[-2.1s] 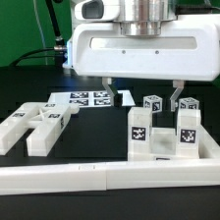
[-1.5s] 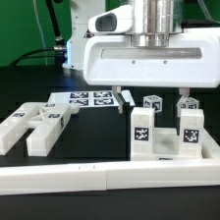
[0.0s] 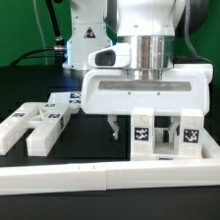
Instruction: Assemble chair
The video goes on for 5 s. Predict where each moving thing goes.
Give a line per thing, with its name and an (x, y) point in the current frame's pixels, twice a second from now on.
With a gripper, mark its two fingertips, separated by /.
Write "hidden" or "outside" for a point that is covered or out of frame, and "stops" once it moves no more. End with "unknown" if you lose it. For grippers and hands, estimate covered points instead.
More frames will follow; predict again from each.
white chair seat with two legs: (165, 140) (163, 140) (159, 131) (154, 117) (148, 118) (143, 118) (137, 119) (134, 120) (130, 116) (127, 112) (125, 109)
gripper: (124, 141)/(163, 142) (131, 144)/(153, 145) (132, 139)/(147, 140) (122, 113)/(138, 113) (119, 114)/(135, 114) (113, 98)/(128, 98) (109, 94)/(124, 95) (106, 97)/(121, 98) (105, 95)/(120, 95) (103, 82)/(117, 83) (99, 86)/(118, 87)

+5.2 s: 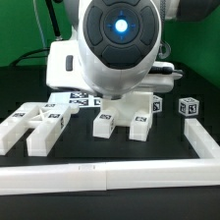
gripper: (92, 86)/(125, 87) (90, 86)/(126, 87) (88, 88)/(124, 89) (87, 93)/(126, 93) (89, 98)/(129, 97) (64, 100)/(104, 98) (57, 101)/(97, 100) (31, 110)/(71, 109) (30, 110)/(69, 111) (26, 114)/(65, 115) (25, 125)/(63, 127)

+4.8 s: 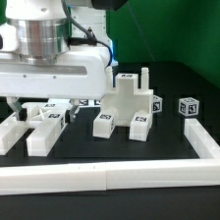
white chair backrest: (38, 124) (38, 124) (37, 124) (37, 124) (36, 124) (36, 106) (35, 88) (36, 85) (52, 66) (70, 54) (83, 51)
gripper: (25, 120)/(64, 121) (25, 130)/(63, 132) (27, 138)/(64, 140) (27, 139)/(63, 141) (37, 140)/(54, 141) (36, 135)/(53, 135) (36, 103)/(54, 103) (38, 101)/(55, 101) (50, 82)/(66, 82) (80, 63)/(97, 63) (85, 63)/(102, 63)

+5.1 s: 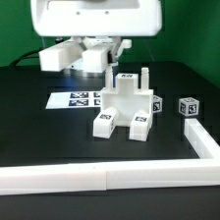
white chair backrest: (85, 51) (105, 52) (119, 52) (129, 54) (127, 56) (126, 58) (128, 58) (128, 58) (128, 57) (128, 60) (127, 62)
gripper: (94, 62)/(111, 62) (119, 62)/(137, 62) (129, 61)/(147, 62) (138, 63)/(155, 64) (134, 66)/(151, 67) (134, 67)/(151, 68) (137, 67)/(154, 68) (137, 67)/(154, 68) (137, 67)/(153, 67) (137, 69)/(153, 70) (136, 70)/(152, 71)

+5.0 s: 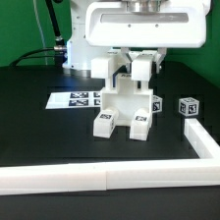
white chair seat with two legs: (125, 108) (123, 107) (121, 107) stops
white chair backrest: (127, 62) (125, 71) (123, 80) stops
gripper: (136, 70)/(152, 71) (134, 81)/(150, 82) (132, 90)/(148, 91) (132, 90)/(148, 91) (131, 91)/(147, 92) (122, 90)/(157, 93) (122, 86)/(158, 88) (130, 62)/(167, 63) (160, 47)/(196, 48) (173, 50)/(209, 51) (185, 61)/(218, 60)

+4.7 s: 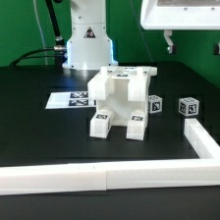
white cube nut with markers: (189, 107) (189, 107) (189, 107) (189, 107) (189, 107) (189, 107) (189, 107) (190, 107) (190, 105) (189, 87) (190, 75)
gripper: (176, 53)/(212, 53) (185, 66)/(218, 64) (185, 71)/(218, 68) (185, 87)/(216, 84) (184, 93)/(212, 89) (184, 103)/(211, 99) (181, 107)/(208, 104) (184, 108)/(203, 106) (187, 108)/(199, 106) (186, 92)/(199, 91) (186, 76)/(199, 74)

